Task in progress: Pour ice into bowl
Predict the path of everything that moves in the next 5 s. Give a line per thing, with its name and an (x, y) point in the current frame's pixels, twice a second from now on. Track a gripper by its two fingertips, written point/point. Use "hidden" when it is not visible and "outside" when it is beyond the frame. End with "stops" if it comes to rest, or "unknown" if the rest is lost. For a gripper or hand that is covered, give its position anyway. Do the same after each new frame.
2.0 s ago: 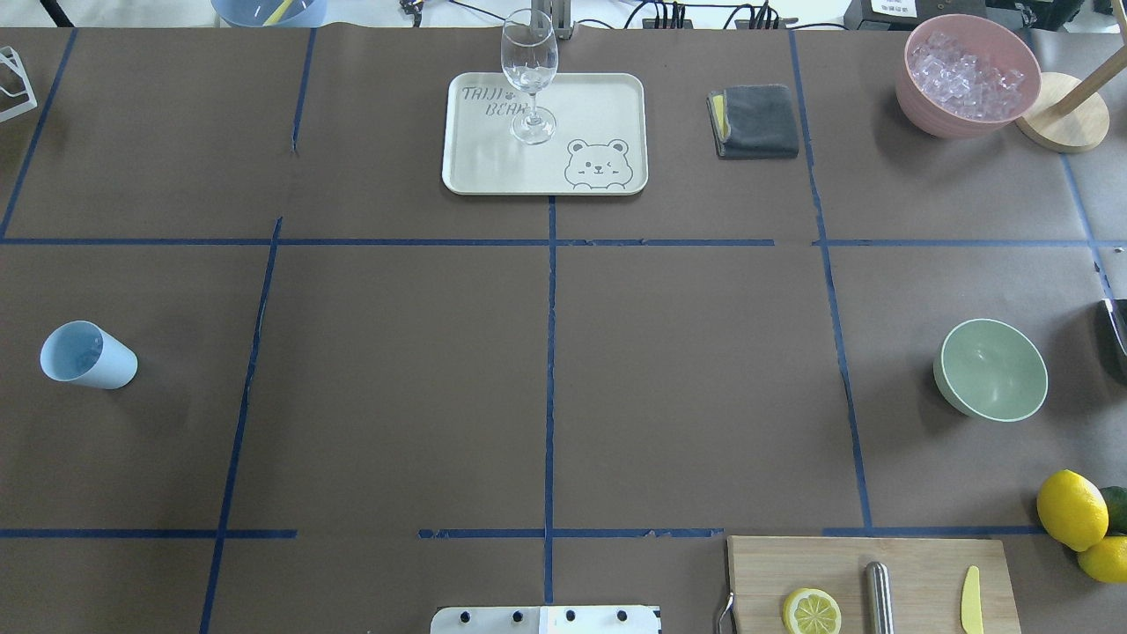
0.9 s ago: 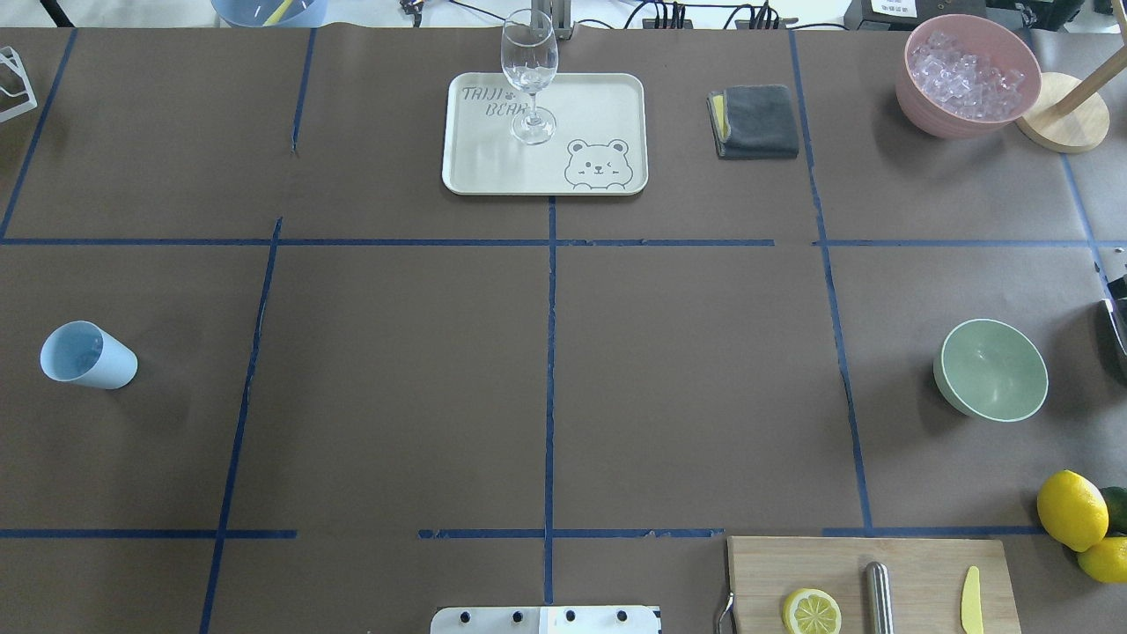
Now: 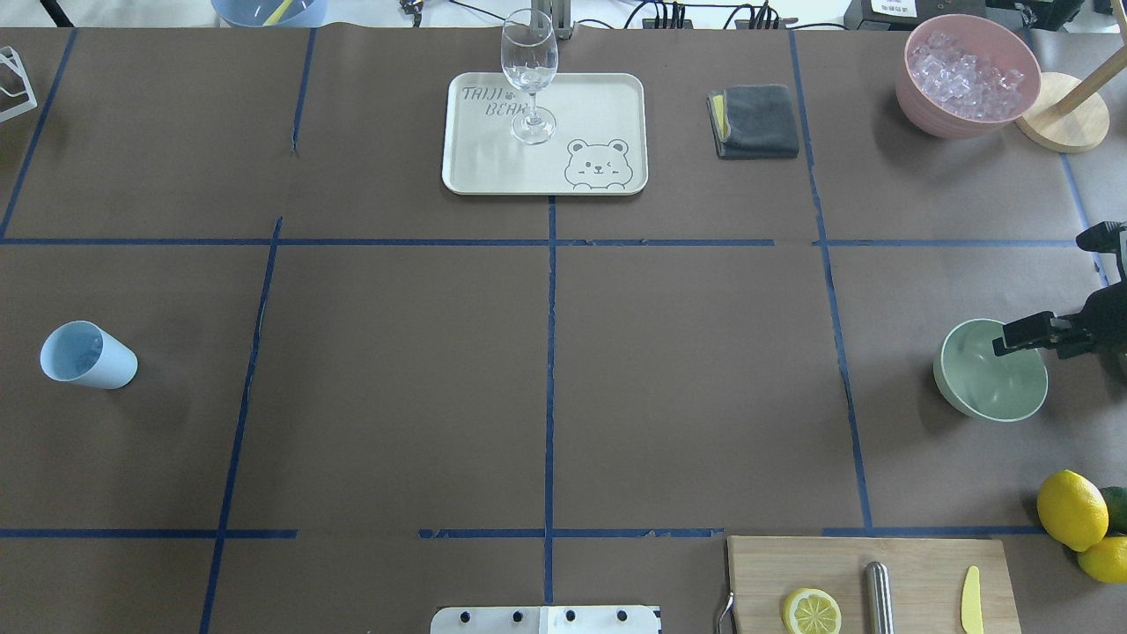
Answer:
green bowl: (991, 370) (964, 358) (936, 345) (815, 328) (573, 334) (449, 350) (440, 360) stops
robot's left gripper: outside outside outside outside outside outside outside outside outside outside (4, 311)/(55, 323)
robot's right gripper: (999, 348)/(1058, 351) (988, 375)/(1033, 375) (996, 371)/(1001, 371) (849, 340)/(853, 341) (599, 361)/(602, 363) (481, 375)/(485, 377) (478, 382)/(483, 385) (468, 336)/(515, 364) (556, 292)/(616, 330) (579, 294)/(639, 331) (608, 272)/(667, 308)

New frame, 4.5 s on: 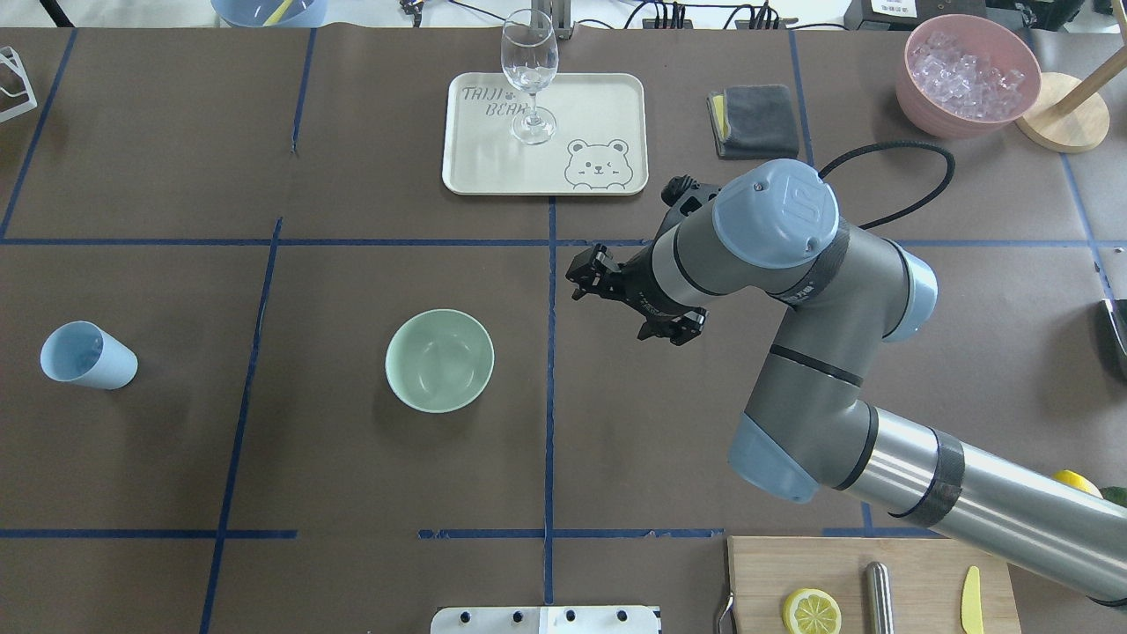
robot's left gripper: outside outside/(50, 321) (16, 347)/(79, 350) (6, 365)/(75, 373) (20, 390)/(91, 398) (27, 396)/(96, 398) (43, 384)/(110, 384) (61, 382)/(128, 382) (63, 376)/(131, 377) (70, 357)/(138, 357) (78, 339)/(142, 339)
robot's right gripper: (579, 294)/(638, 331) (606, 274)/(665, 310) (633, 255)/(692, 290) (630, 253)/(690, 289) (631, 254)/(692, 290) (638, 256)/(698, 292) stops

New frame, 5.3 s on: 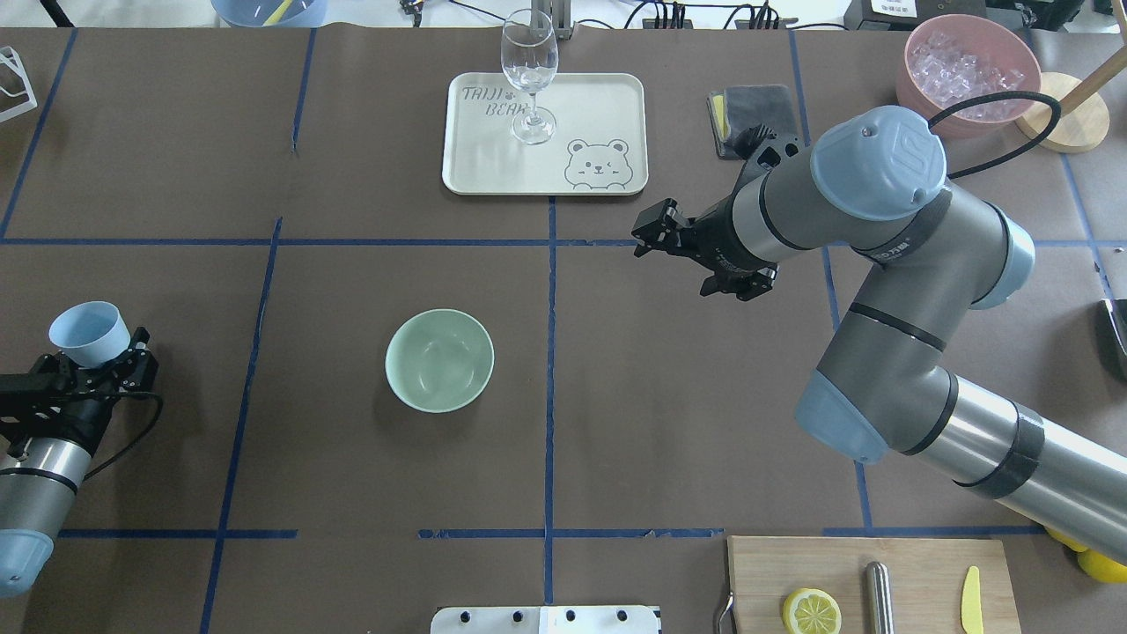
light blue cup: (92, 336) (102, 321) (197, 323) (291, 324) (363, 327) (365, 334) (364, 341) (368, 335) (371, 329) (369, 322) (346, 316)
robot's left gripper: (82, 333)/(142, 332) (92, 309)/(142, 312) (181, 275)/(234, 288) (307, 288)/(357, 312) (342, 301)/(382, 331) (347, 303)/(372, 335) (348, 300)/(356, 329) (373, 292)/(366, 318) (369, 287)/(354, 311) (364, 277)/(357, 304) (326, 275)/(339, 305)

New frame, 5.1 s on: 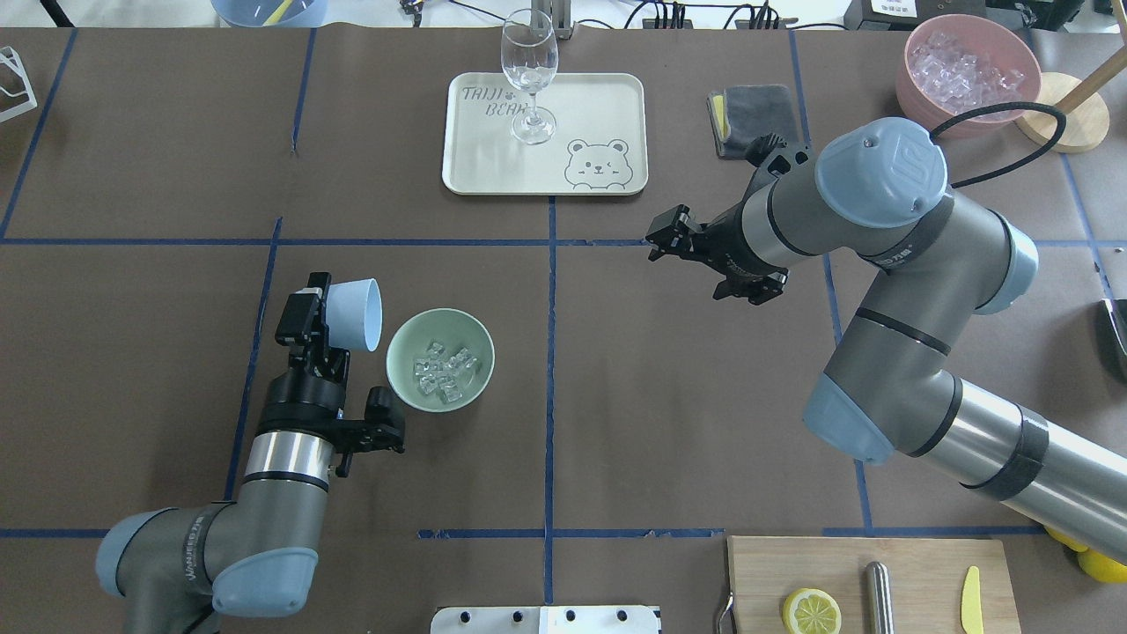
light blue cup: (343, 315) (241, 308) (135, 296) (64, 267) (18, 276) (21, 285) (39, 307) (54, 324) (62, 333) (68, 342) (71, 349)
robot's left gripper: (317, 275)/(333, 305) (201, 290)/(245, 318) (109, 289)/(168, 297) (46, 269)/(105, 263) (2, 279)/(58, 266) (9, 287)/(60, 271) (32, 304)/(82, 291) (46, 319)/(95, 308) (58, 333)/(107, 324) (61, 336)/(111, 327) (51, 347)/(121, 335)
robot's right gripper: (655, 256)/(714, 291) (653, 251)/(713, 286) (654, 247)/(713, 282) (656, 242)/(715, 277) (668, 225)/(727, 262) stops

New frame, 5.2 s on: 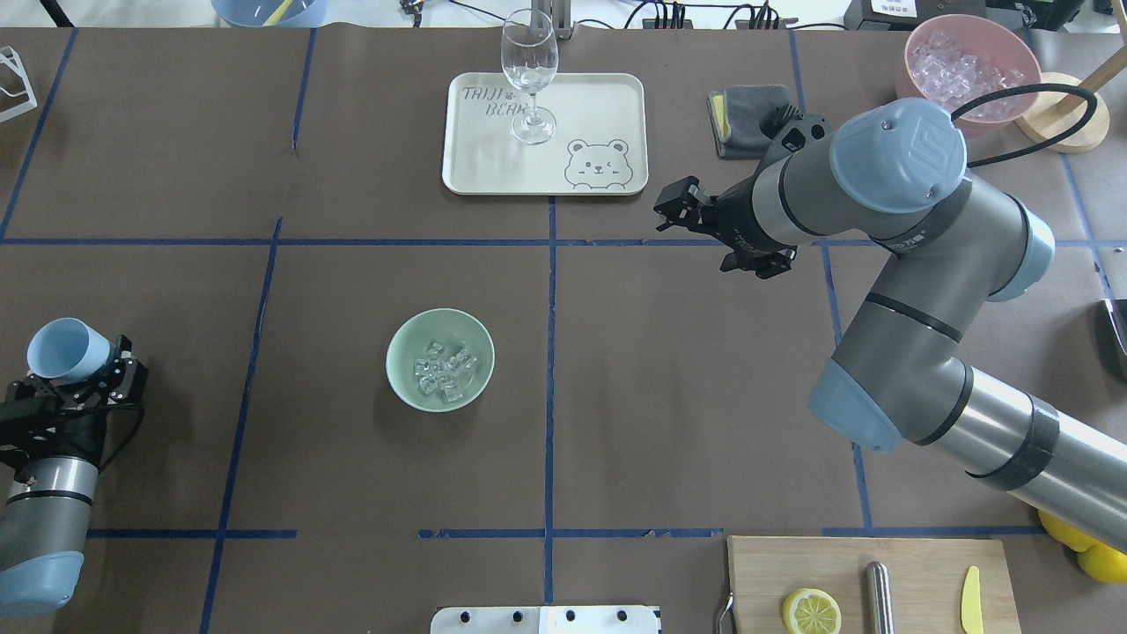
robot's left gripper: (48, 351)/(119, 339) (20, 355)/(94, 345) (4, 345)/(82, 336) outside/(71, 329) outside/(55, 317) outside/(35, 281) outside outside outside outside outside
robot's right gripper: (663, 225)/(721, 262) (661, 224)/(720, 262) (662, 227)/(720, 265) (659, 232)/(718, 270) (649, 241)/(708, 277) (642, 248)/(701, 284) (635, 252)/(695, 288) (593, 273)/(655, 307) (530, 319)/(594, 349) (466, 337)/(531, 362) (455, 352)/(517, 369)

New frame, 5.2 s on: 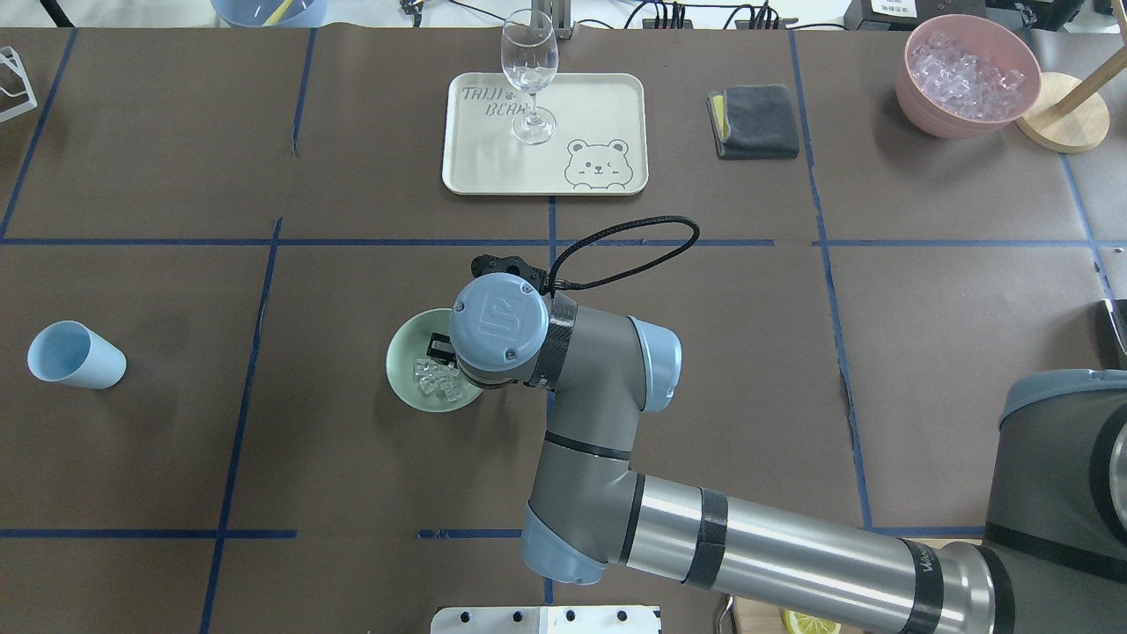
green bowl: (440, 361) (446, 354) (513, 330) (708, 322) (856, 320) (958, 324) (966, 332) (964, 337) stops
clear ice cubes: (446, 370) (450, 367) (511, 346) (697, 338) (841, 335) (939, 339) (949, 345) (948, 350) stops
robot's right gripper: (460, 362)/(515, 376) (484, 368)/(488, 369) (558, 345)/(561, 346) (754, 325)/(757, 325) (924, 310)/(927, 310) (990, 325)/(993, 325) (996, 334)/(999, 333) (995, 335)/(998, 335) (990, 338)/(995, 338) (978, 328)/(1009, 325) (1063, 274)/(1117, 267)

